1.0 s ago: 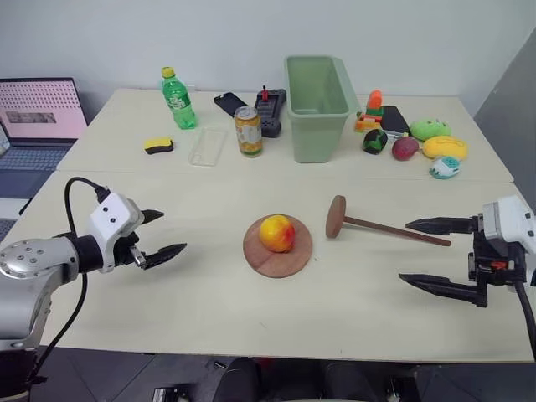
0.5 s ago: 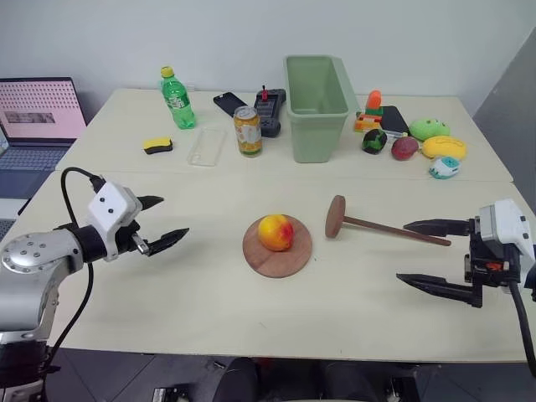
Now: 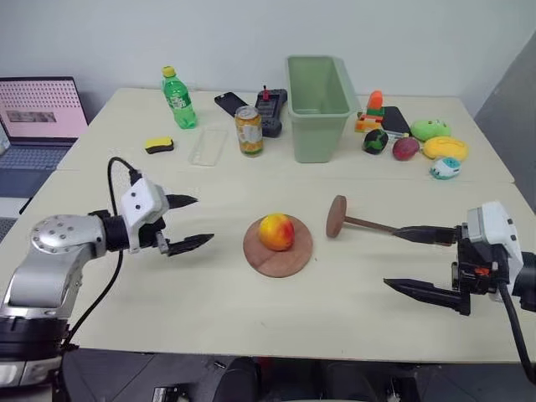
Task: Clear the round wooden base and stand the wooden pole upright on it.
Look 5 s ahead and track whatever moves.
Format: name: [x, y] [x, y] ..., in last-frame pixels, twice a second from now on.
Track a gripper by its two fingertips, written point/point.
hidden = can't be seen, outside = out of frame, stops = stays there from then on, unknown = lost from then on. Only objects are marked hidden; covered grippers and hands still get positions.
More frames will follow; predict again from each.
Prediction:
yellow-red mango: [276, 232] [276, 232] [274, 229] [264, 212] [254, 196] [188, 181] [124, 199] [112, 206] stops
left gripper: [198, 200]/[214, 234] [260, 202]/[263, 239] [275, 204]/[280, 238] [263, 192]/[273, 223] [251, 181]/[266, 208] [181, 170]/[207, 187] [115, 190]/[144, 195] [95, 197]/[131, 194] [80, 119]/[136, 139] [263, 214]/[268, 260] [282, 222]/[286, 269]
right gripper: [391, 233]/[384, 280] [373, 240]/[364, 287] [369, 240]/[358, 288] [366, 237]/[355, 285] [364, 233]/[352, 282] [344, 214]/[334, 263] [305, 208]/[301, 257] [297, 208]/[295, 256] [331, 177]/[317, 221] [369, 207]/[356, 244] [367, 211]/[359, 238]

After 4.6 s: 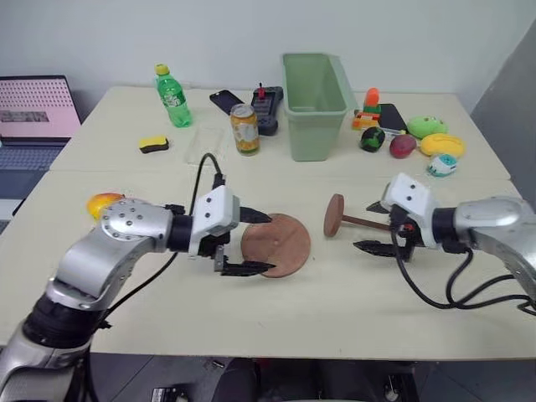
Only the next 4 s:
wooden pole with disc top: [368, 224] [368, 224] [365, 218] [334, 174] [291, 141] [272, 159] [266, 170] [268, 173] [271, 173]
left gripper: [272, 219]/[276, 266] [285, 222]/[288, 269] [293, 225]/[296, 271] [261, 227]/[264, 271] [222, 229]/[225, 271] [226, 227]/[229, 269] stops
right gripper: [366, 209]/[353, 244] [367, 212]/[360, 237] [365, 210]/[362, 226] [327, 178]/[322, 189] [275, 157]/[271, 167] [259, 173]/[255, 180] [255, 185]/[251, 192] [257, 186]/[253, 193] [260, 183]/[255, 191]

